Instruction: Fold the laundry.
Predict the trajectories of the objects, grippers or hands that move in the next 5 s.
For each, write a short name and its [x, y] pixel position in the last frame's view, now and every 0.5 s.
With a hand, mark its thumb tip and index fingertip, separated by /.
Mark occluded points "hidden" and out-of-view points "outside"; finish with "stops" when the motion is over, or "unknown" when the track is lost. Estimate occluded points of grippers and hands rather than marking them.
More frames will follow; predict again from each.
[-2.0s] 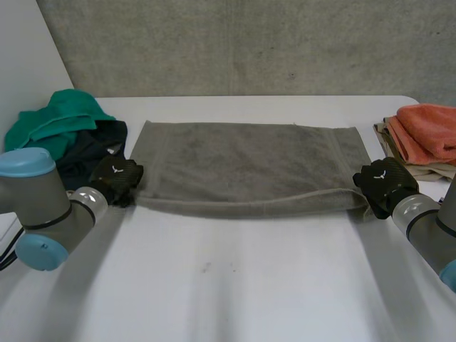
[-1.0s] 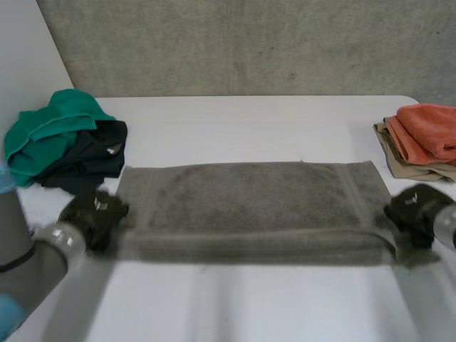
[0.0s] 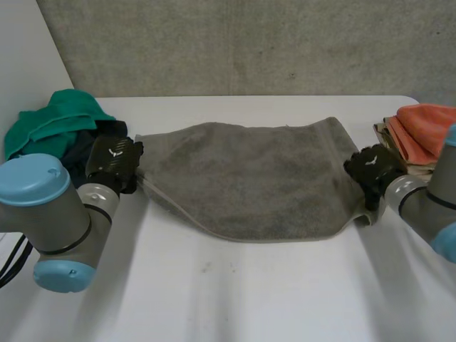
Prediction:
grey towel: [255, 178] [255, 179] [252, 175] [265, 221] [269, 197] [266, 197] [274, 198] [294, 203] [238, 202] [236, 204] [221, 207]
left robot hand: [133, 185]/[140, 162] [130, 187]/[136, 165] [121, 197]/[128, 175] [102, 247]/[116, 221] [140, 171]/[147, 151] [135, 183]/[148, 128] [135, 208]/[151, 150] [123, 196]/[138, 131] [128, 189]/[139, 122] [174, 189]/[193, 122] [158, 183]/[175, 114]
right robot hand: [370, 208]/[348, 167] [370, 238]/[357, 192] [381, 210]/[372, 189] [427, 251]/[398, 225] [377, 177]/[366, 155] [386, 187]/[370, 138] [399, 222]/[388, 193] outside [200, 218]/[180, 190] [285, 220]/[261, 168] [246, 188]/[229, 155]

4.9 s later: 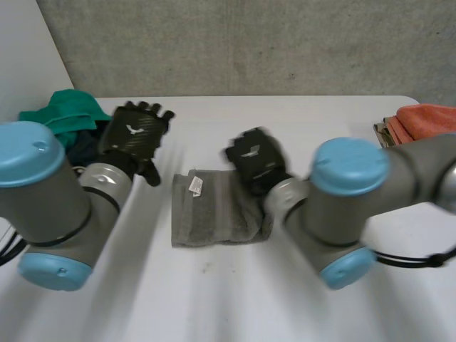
grey towel: [222, 207] [219, 206] [215, 206] [213, 206] [213, 206] [233, 191] [335, 122] [418, 117] [432, 121] stops
left robot hand: [155, 183]/[172, 114] [167, 181]/[187, 113] [178, 180]/[203, 113] [204, 180]/[236, 114] [214, 192]/[257, 125] [213, 191]/[254, 123] [206, 186]/[246, 118] [205, 187]/[244, 120] [163, 171]/[196, 114] [110, 151]/[136, 107] [57, 130]/[75, 99]
right robot hand: [246, 185]/[229, 155] [248, 197]/[228, 155] [250, 209]/[227, 155] [247, 239]/[220, 179] [232, 240]/[210, 195] [246, 199]/[233, 166] [343, 110]/[334, 79] outside outside outside [316, 215]/[284, 154]

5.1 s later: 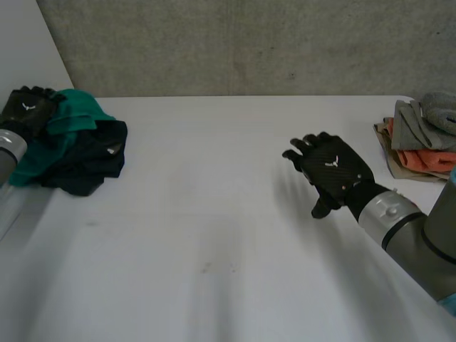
green towel: [53, 132] [102, 160] [151, 188] [161, 194] [163, 194] [170, 195] [170, 195] [170, 194] [200, 201] [238, 211] [261, 217]
left robot hand: [46, 126]/[63, 98] [156, 158]/[178, 107] [265, 190]/[293, 116] [203, 194]/[223, 145] [134, 182]/[144, 162] [185, 148]/[198, 124] [162, 184]/[186, 144] [166, 173]/[180, 147] [181, 214]/[196, 182] [198, 268]/[218, 226] [213, 289]/[235, 242]
right robot hand: [316, 215]/[284, 154] [338, 210]/[315, 148] [361, 205]/[345, 142] [343, 231]/[324, 168] [324, 256]/[300, 193] [339, 241]/[319, 177] [353, 229]/[338, 167] [353, 232]/[337, 170] [359, 237]/[341, 175] [368, 242]/[346, 180] [370, 247]/[345, 184]

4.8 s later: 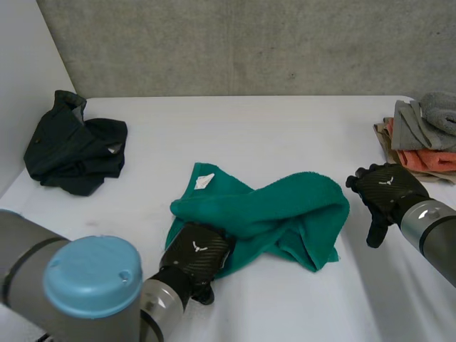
green towel: [261, 217] [261, 218] [264, 212] [224, 236] [242, 206] [238, 204] [233, 202] [239, 201] [251, 199] [251, 172] [250, 167]
left robot hand: [209, 300]/[231, 252] [219, 271]/[240, 227] [217, 243]/[234, 212] [187, 178]/[197, 148] [190, 162]/[199, 135] [178, 175]/[185, 151] [166, 187]/[171, 166] [152, 186]/[157, 166] [137, 176]/[142, 157] [144, 123]/[149, 104] [138, 111]/[143, 92]
right robot hand: [373, 245]/[348, 183] [366, 249]/[341, 186] [366, 249]/[341, 186] [282, 257]/[276, 199] [311, 185]/[309, 157] [308, 209]/[305, 171] [305, 234]/[301, 185] [318, 216]/[307, 169] [340, 168]/[320, 131] [354, 167]/[334, 118] [355, 191]/[342, 157]

